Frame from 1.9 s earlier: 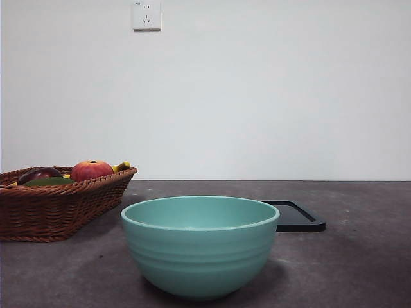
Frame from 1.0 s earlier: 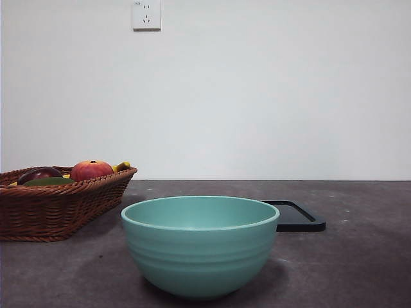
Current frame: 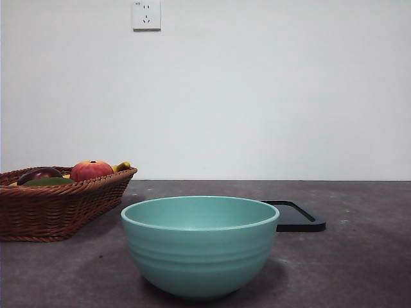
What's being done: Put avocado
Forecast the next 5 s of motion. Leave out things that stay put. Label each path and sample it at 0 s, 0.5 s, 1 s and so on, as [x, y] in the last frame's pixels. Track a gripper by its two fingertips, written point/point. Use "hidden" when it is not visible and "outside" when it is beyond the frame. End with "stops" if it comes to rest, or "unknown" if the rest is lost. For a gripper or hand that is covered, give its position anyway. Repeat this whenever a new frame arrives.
green avocado: [48, 196] [48, 196] [48, 196] [48, 196] [48, 196] [48, 196] [48, 196] [48, 196] [47, 196] [46, 191] [56, 129]
left gripper: outside outside outside outside outside outside [0, 37]/[28, 13] [3, 147]/[61, 133] [22, 201]/[77, 192] [27, 198]/[67, 193] [40, 139]/[81, 130]

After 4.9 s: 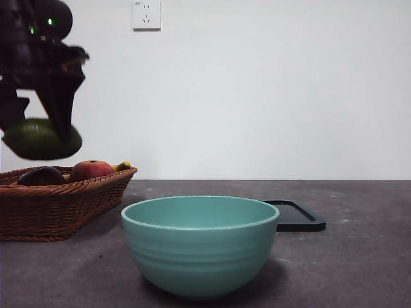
green avocado: [42, 139] [150, 62] [215, 135] [203, 196] [194, 242] [196, 243] [196, 243] [196, 243] [196, 243] [196, 243] [202, 238]
left gripper: [27, 148]/[67, 141] [130, 78]/[177, 52] [191, 145]/[248, 139] [180, 203]/[247, 200] [173, 210]/[248, 199] [146, 39]/[218, 20] outside outside outside outside outside
right gripper: outside outside outside outside outside outside outside [410, 62]/[410, 106] [258, 108]/[331, 148] [240, 205]/[302, 209] [250, 225]/[264, 224]

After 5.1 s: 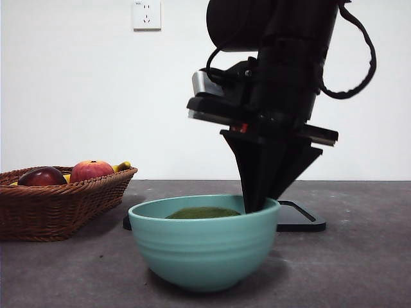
green avocado: [203, 237] [203, 167] [211, 185] [214, 192] stops
teal bowl: [204, 241] [204, 169] [212, 188] [215, 194] stops
right gripper: [252, 226]/[259, 225] [239, 157]/[244, 157] [240, 155]/[273, 156] [267, 79]/[325, 81] outside outside outside outside outside outside outside

